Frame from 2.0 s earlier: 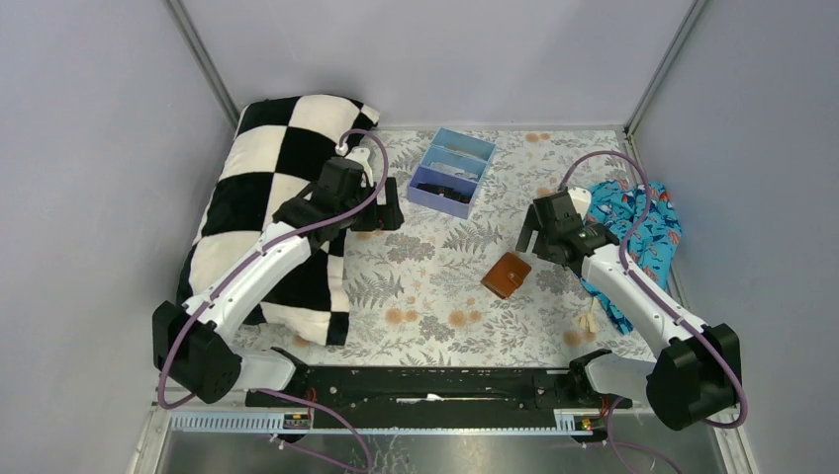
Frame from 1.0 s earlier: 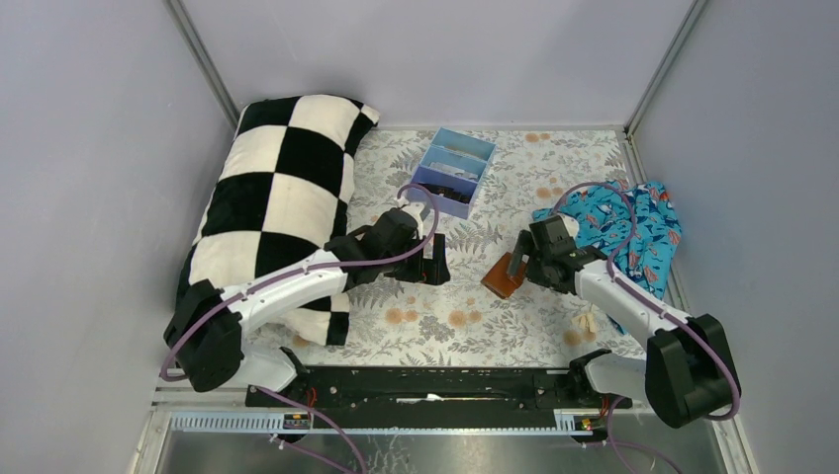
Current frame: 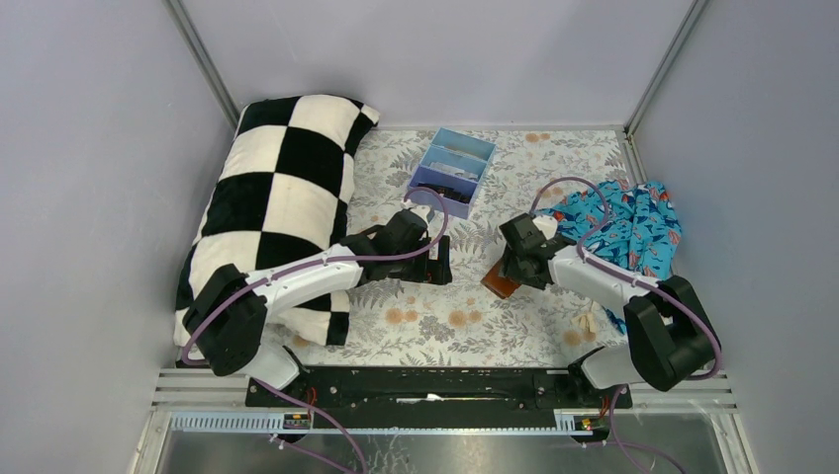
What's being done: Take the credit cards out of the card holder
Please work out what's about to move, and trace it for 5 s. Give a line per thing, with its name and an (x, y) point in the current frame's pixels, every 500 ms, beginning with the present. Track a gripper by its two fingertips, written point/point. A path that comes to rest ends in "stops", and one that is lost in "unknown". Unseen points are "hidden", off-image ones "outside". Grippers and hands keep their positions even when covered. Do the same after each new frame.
brown leather card holder: (506, 275) (509, 274) (503, 274) (491, 281) (481, 292) (472, 299) (470, 300) (470, 296) (443, 286) (456, 294) (463, 297)
robot's left gripper: (417, 274)/(450, 278) (418, 274)/(451, 277) (417, 273)/(451, 275) (424, 280)/(454, 279) (438, 277)/(466, 279) (439, 268)/(465, 273) (416, 265)/(442, 264) (411, 263)/(437, 261) (388, 246)/(414, 239) (396, 263)/(421, 256) (416, 273)/(442, 269)
robot's right gripper: (507, 274)/(530, 280) (516, 275)/(519, 275) (514, 276)/(514, 276) (468, 280)/(468, 280) (504, 306)/(519, 309) (483, 295)/(507, 303) (480, 301)/(490, 303) (488, 294)/(488, 294) (450, 268)/(450, 268) (500, 306)/(503, 307) (502, 302)/(521, 304)

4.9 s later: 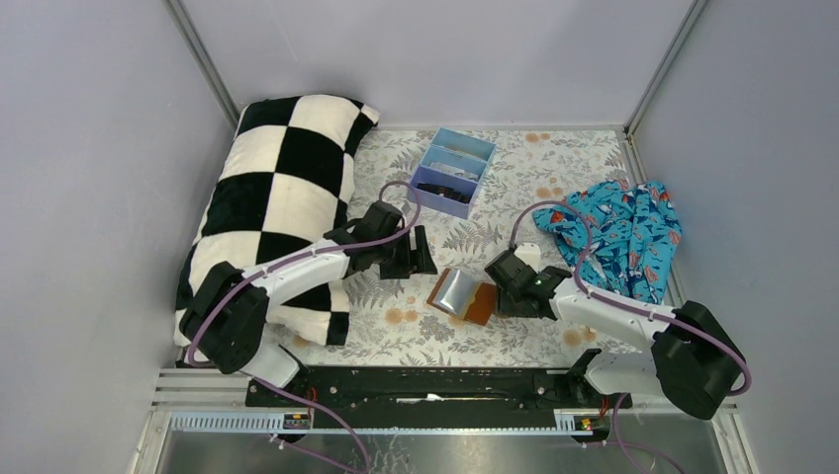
robot's left gripper: (410, 275)/(436, 271) (434, 280)/(453, 277) (463, 289)/(473, 289) (473, 299)/(482, 298) (470, 282)/(486, 281) (450, 285)/(470, 282) (446, 283)/(468, 280) (432, 284)/(451, 283) (435, 288)/(454, 288) (444, 289)/(461, 289) (457, 292)/(472, 290)
robot's right gripper: (501, 307)/(519, 308) (502, 285)/(522, 288) (501, 290)/(517, 292) (497, 283)/(504, 285) (494, 308)/(495, 308) (494, 304)/(494, 304) stops

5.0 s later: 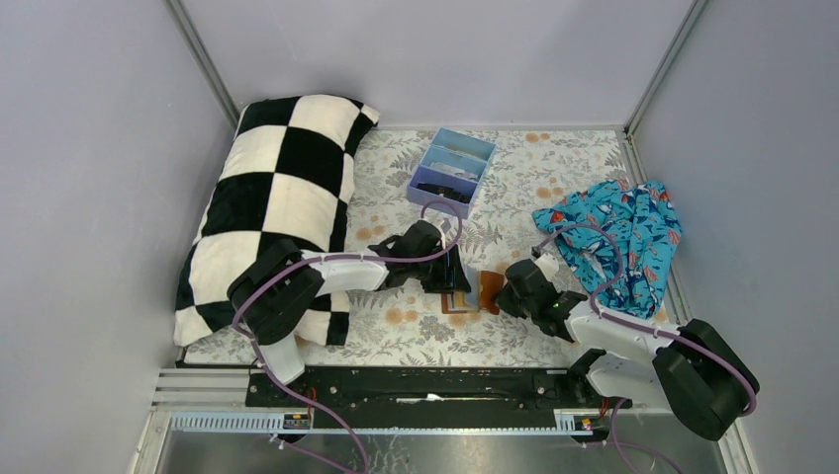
robot's left gripper: (457, 292)/(472, 290) (479, 289)/(491, 287) (495, 294)/(506, 292) (473, 271)/(488, 269) (451, 289)/(464, 286) (453, 290)/(462, 288) (455, 289)/(462, 288) (452, 286)/(459, 284) (449, 286)/(456, 285) (444, 289)/(452, 287) (444, 289)/(450, 288)
robot's right gripper: (494, 298)/(494, 298) (497, 299)/(497, 299) (507, 305)/(511, 307) (495, 289)/(502, 292) (466, 290)/(473, 292) (467, 291)/(472, 294) (470, 292)/(470, 292) (483, 296)/(483, 296) (475, 293)/(479, 296) (469, 292)/(473, 294) (466, 292)/(469, 294)

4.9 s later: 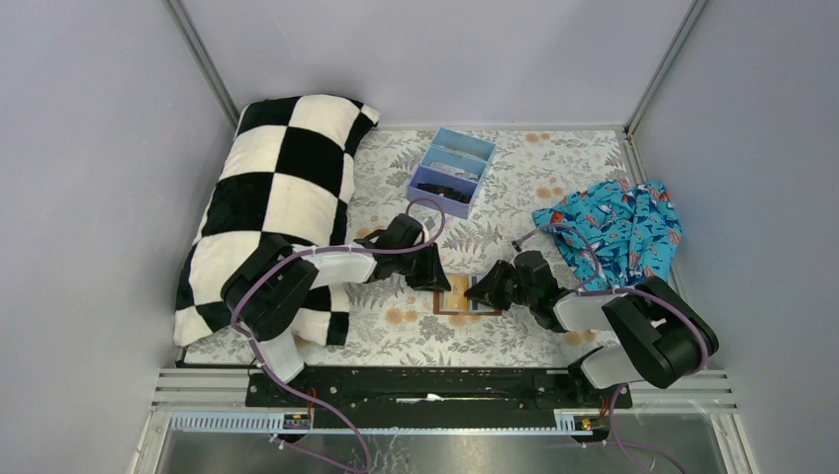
yellow credit card: (456, 293) (459, 293) (466, 295) (474, 297) (476, 299) (473, 297) (468, 296) (466, 297) (465, 297) (464, 289) (470, 239)
robot's left gripper: (444, 289)/(450, 288) (447, 289)/(447, 289) (448, 289)/(448, 289) (446, 293)/(446, 293) (468, 301)/(468, 301) (466, 304)/(467, 304) (468, 304)/(468, 304) (456, 297)/(456, 297) (452, 295)/(452, 295) (454, 294)/(454, 294) (447, 287)/(448, 287)
robot's right gripper: (466, 292)/(469, 294) (467, 293)/(468, 294) (477, 297)/(477, 297) (486, 300)/(486, 300) (487, 300)/(487, 300) (480, 295)/(484, 298) (473, 293)/(476, 295) (471, 295)/(474, 297) (468, 293)/(472, 295) (465, 296)/(466, 297) (478, 265)/(478, 265)

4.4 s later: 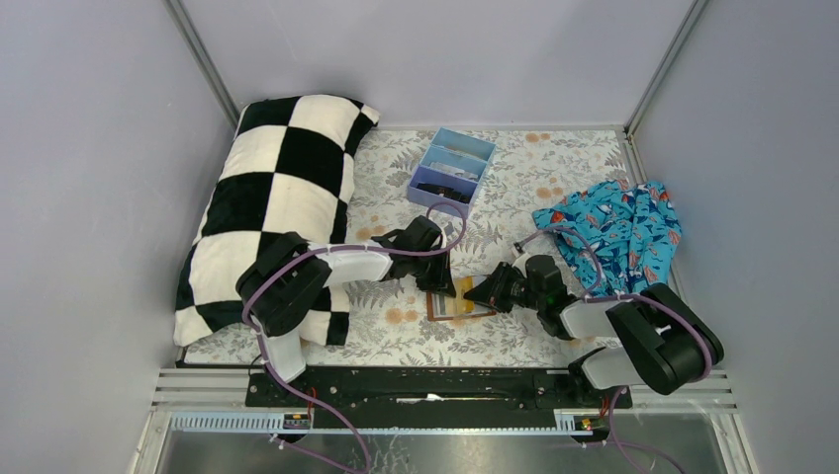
yellow credit card: (463, 296) (469, 246) (475, 196) (481, 146) (478, 140) (475, 134) (473, 136) (473, 152) (473, 167) (475, 173) (475, 177)
blue three-compartment organizer: (451, 173) (451, 173) (451, 173) (451, 173) (451, 173) (451, 173) (451, 175) (451, 183) (451, 190) stops
robot's left gripper: (454, 294)/(454, 294) (447, 292)/(447, 292) (423, 245)/(424, 245) (410, 221)/(414, 221) (390, 197)/(398, 197) (379, 181)/(388, 181) (371, 173)/(379, 173) (374, 175)/(381, 175) stops
robot's right gripper: (464, 295)/(467, 296) (477, 271)/(477, 271) (487, 218)/(487, 218) (484, 149)/(484, 149) (482, 125)/(482, 125) (476, 119)/(476, 119) (477, 142)/(477, 142) (479, 167)/(479, 167) (469, 160)/(469, 160) (478, 158)/(478, 158) (476, 177)/(476, 177)

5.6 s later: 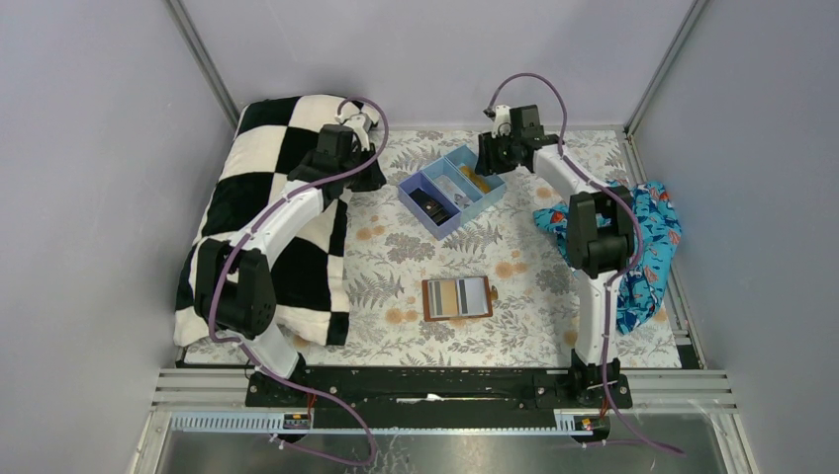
robot's left gripper: (381, 179)/(385, 179) (398, 189)/(403, 190) (415, 244)/(424, 243) (447, 288)/(455, 286) (453, 298)/(459, 296) (457, 298)/(462, 297) (457, 299)/(463, 297) (456, 294)/(462, 292) (458, 297)/(465, 295) (456, 299)/(462, 297) (452, 300)/(458, 297)
robot's right gripper: (476, 169)/(488, 166) (487, 153)/(508, 148) (465, 258)/(486, 252) (481, 293)/(491, 294) (476, 294)/(484, 295) (473, 293)/(479, 293) (477, 293)/(483, 293) (477, 290)/(483, 291) (475, 292)/(481, 292) stops

